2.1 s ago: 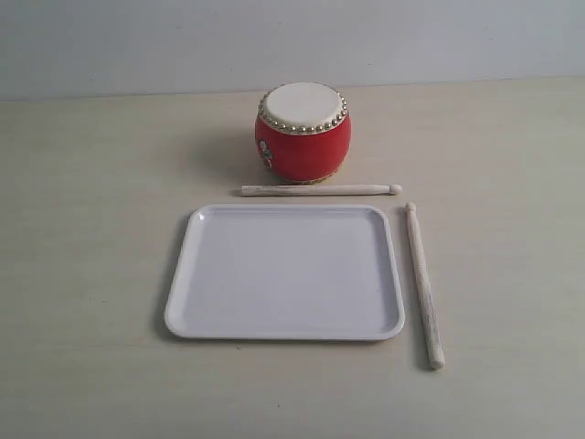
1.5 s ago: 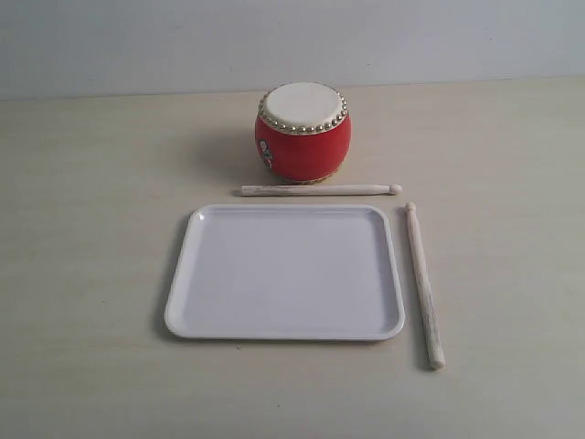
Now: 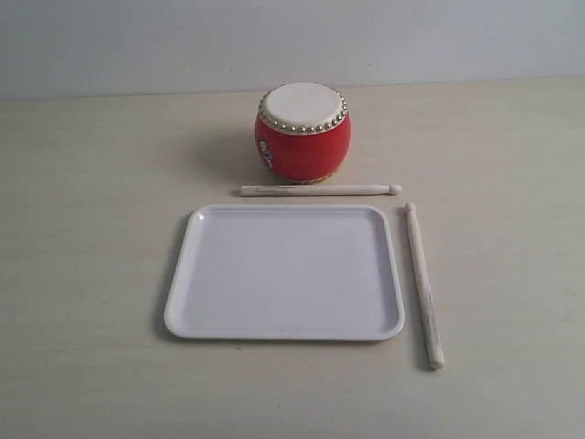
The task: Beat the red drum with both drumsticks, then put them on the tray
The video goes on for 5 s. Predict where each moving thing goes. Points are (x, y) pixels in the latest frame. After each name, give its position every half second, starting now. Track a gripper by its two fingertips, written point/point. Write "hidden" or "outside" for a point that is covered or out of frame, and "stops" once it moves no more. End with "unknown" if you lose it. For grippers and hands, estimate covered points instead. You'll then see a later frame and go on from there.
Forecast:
robot's left gripper: outside outside (29, 1)/(29, 1) (190, 121)/(190, 121) (234, 156)/(231, 176) (243, 162)/(242, 191) (245, 169)/(244, 198) (247, 171)/(246, 200) (249, 172)/(246, 201) (248, 184)/(246, 195) (248, 182)/(247, 194)

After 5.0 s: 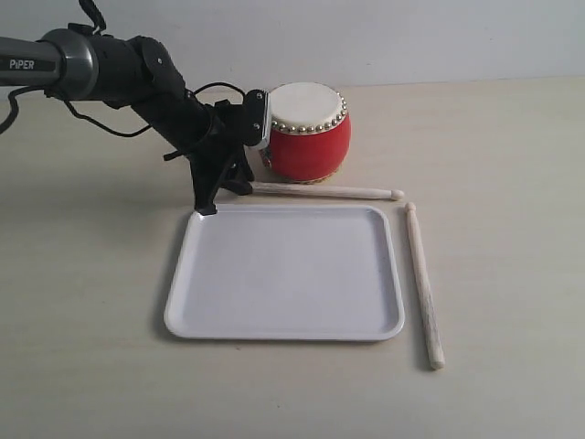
wooden drumstick: (324, 191) (327, 174) (334, 144) (319, 149) (304, 161) (315, 147) (332, 146) (346, 137) (356, 112) (353, 109) (338, 102)
robot's left gripper: (248, 182)/(247, 194) (247, 167)/(245, 178) (242, 141)/(241, 153) (217, 149)/(217, 162) (189, 181)/(191, 193) (190, 201)/(195, 213) (215, 223)/(221, 233) (226, 227)/(232, 236) (242, 210)/(249, 216) stops
robot's right gripper: outside outside outside outside outside outside (541, 235)/(543, 265) (471, 136)/(482, 183) (401, 89)/(423, 137) (329, 55)/(362, 111) (312, 69)/(320, 83)

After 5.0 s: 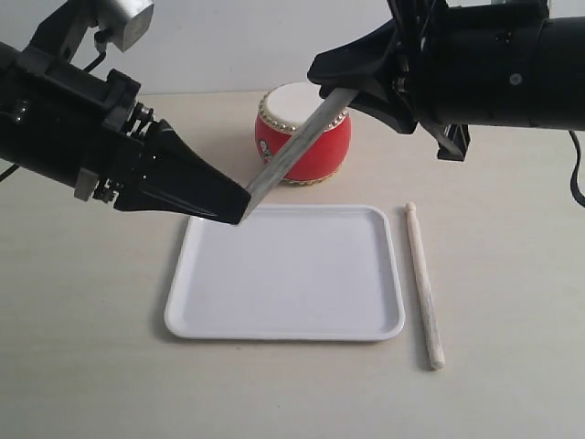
wooden drumstick: (338, 102) (329, 108) (302, 138) (280, 158) (238, 131) (192, 98) (166, 78) (166, 77) (165, 76) (165, 76) (160, 108)
wooden drumstick: (424, 285) (424, 285) (424, 285) (424, 285) (424, 285) (424, 285) (424, 285) (424, 285) (424, 285) (441, 286) (467, 205)
robot's left gripper: (240, 211)/(251, 217) (238, 209)/(264, 212) (251, 247)/(276, 240) (243, 266)/(257, 265) (244, 261)/(253, 261) (171, 165)/(183, 165) (169, 160)/(181, 159) (171, 158)/(182, 157) (171, 156)/(182, 156) (171, 156)/(182, 155) (140, 192)/(153, 193)
robot's right gripper: (312, 69)/(320, 83) (305, 72)/(314, 85) (259, 113)/(270, 125) (257, 126)/(268, 136) (276, 13)/(319, 65) (418, 297)/(479, 301) (447, 314)/(499, 310) (426, 317)/(475, 315) (411, 322)/(457, 321) (432, 333)/(462, 331) (504, 260)/(522, 254)

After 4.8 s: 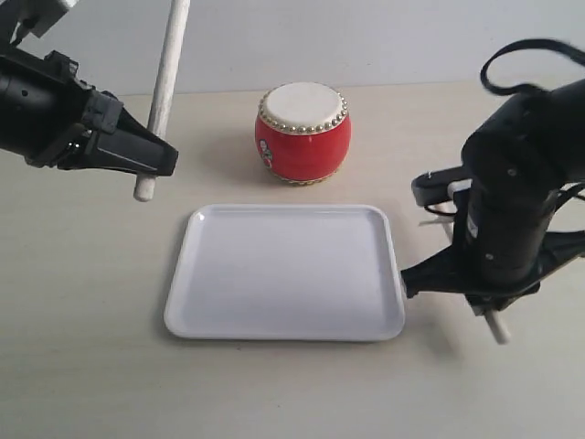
wooden drumstick: (165, 85) (154, 143) (199, 119) (198, 126) (196, 133) (196, 149) (199, 155) (203, 153) (210, 118) (218, 75) (190, 95)
wooden drumstick: (465, 262) (471, 121) (414, 96) (391, 105) (368, 114) (350, 127) (352, 115) (351, 160) (349, 138) (347, 95) (335, 123)
robot's left gripper: (166, 165)/(177, 166) (120, 215)/(135, 218) (160, 188)/(175, 193) (178, 172)/(192, 177) (181, 189)/(195, 194) (155, 202)/(169, 206) (162, 207)/(175, 211) (167, 205)/(180, 208) (202, 174)/(214, 178) (198, 155)/(211, 159) (162, 162)/(174, 165)
robot's right gripper: (471, 314)/(488, 310) (482, 174)/(500, 169) (425, 146)/(442, 143) (363, 123)/(379, 123) (364, 155)/(379, 154) (355, 166)/(370, 165) (355, 163)/(370, 163) (357, 230)/(372, 229) (360, 124)/(375, 122) (357, 137)/(372, 136) (338, 174)/(351, 173)

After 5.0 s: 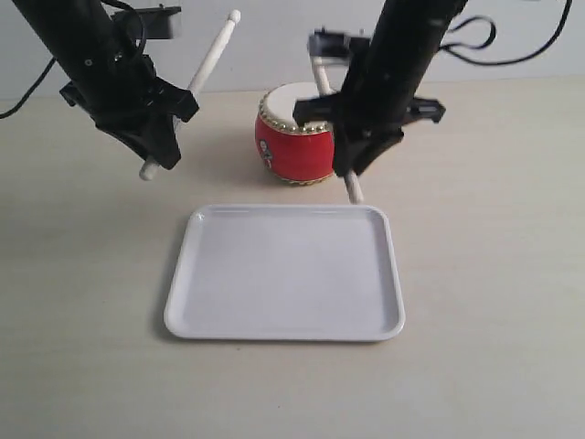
wooden drumstick: (190, 95) (227, 122) (188, 78) (215, 120) (201, 97) (209, 74) (254, 111) (183, 114) (133, 139) (65, 149) (12, 143)
wooden drumstick: (335, 123) (343, 61) (322, 108) (338, 67) (339, 94) (341, 99) (368, 23) (400, 32) (400, 97) (341, 189) (277, 268)
robot's left gripper: (162, 162)/(174, 165) (226, 240)/(237, 244) (135, 111)/(148, 114) (226, 204)/(237, 207) (164, 119)/(177, 121) (244, 249)/(255, 252) (233, 180)/(245, 183) (182, 218)/(195, 221) (139, 255)/(154, 258) (106, 258)/(122, 261) (51, 213)/(68, 214)
robot's right gripper: (338, 174)/(351, 173) (339, 75)/(355, 75) (314, 207)/(328, 208) (327, 75)/(342, 78) (331, 204)/(345, 206) (330, 78)/(345, 82) (359, 70)/(374, 71) (376, 70)/(391, 70) (429, 207)/(443, 201) (380, 263)/(386, 247) (347, 297)/(345, 279)

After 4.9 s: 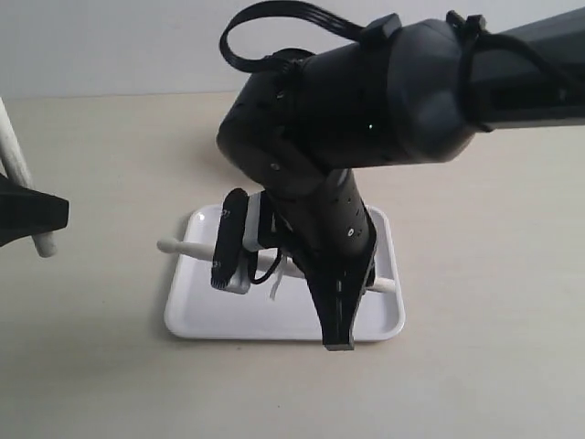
wooden drumstick: (12, 143) (12, 143) (12, 143) (12, 143) (12, 143) (12, 143) (12, 144) (27, 143) (63, 134) (98, 127) (133, 132)
wooden drumstick: (277, 265) (275, 278) (273, 290) (276, 299) (281, 304) (287, 309) (291, 314) (291, 318) (286, 318) stops
robot's left gripper: (51, 213)/(68, 214) (51, 213)/(68, 214) (51, 213)/(68, 214) (51, 213)/(68, 214) (51, 213)/(68, 214) (52, 213)/(68, 214) (53, 215)/(69, 216) (54, 217)/(70, 218) (94, 232)/(109, 232) (159, 228)/(171, 230) (198, 240)/(207, 241)
robot's right gripper: (355, 295)/(354, 277) (347, 312)/(345, 296) (349, 317)/(346, 300) (359, 328)/(356, 312) (360, 327)/(357, 311) (360, 326)/(357, 310) (360, 327)/(357, 310) (370, 331)/(367, 307) (352, 282)/(356, 255) (208, 126)/(239, 115) (138, 122)/(194, 115)

